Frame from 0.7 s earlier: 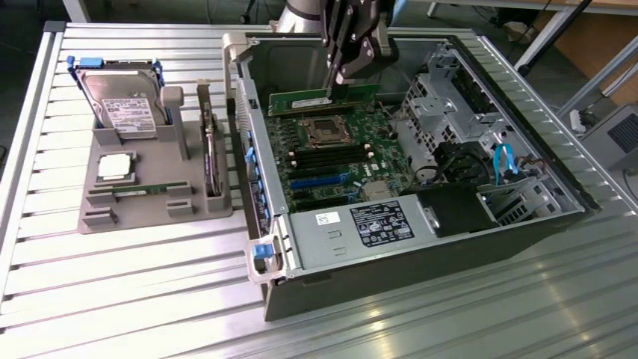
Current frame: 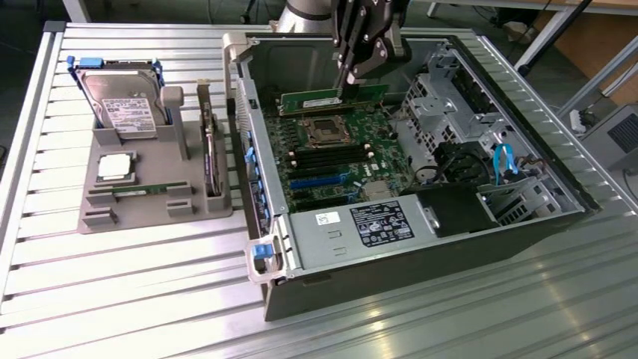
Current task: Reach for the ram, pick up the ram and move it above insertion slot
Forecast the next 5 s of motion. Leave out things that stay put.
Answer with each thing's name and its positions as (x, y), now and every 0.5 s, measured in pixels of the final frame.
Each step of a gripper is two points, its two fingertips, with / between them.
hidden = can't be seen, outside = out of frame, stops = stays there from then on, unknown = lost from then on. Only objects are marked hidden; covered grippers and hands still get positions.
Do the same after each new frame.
green RAM stick with white label: (334, 100) (341, 99) (349, 99) (357, 99) (364, 99) (372, 99) (378, 99) (382, 99) (385, 99) (388, 99) (393, 99)
gripper: (341, 92)/(342, 94) (349, 92)/(351, 94) (355, 92)/(357, 94) (362, 92)/(363, 94) (367, 92)/(368, 94) (380, 92)/(381, 94) (386, 92)/(387, 94) (389, 92)/(390, 94) (392, 92)/(394, 94) (395, 92)/(397, 94) (400, 93)/(401, 95)

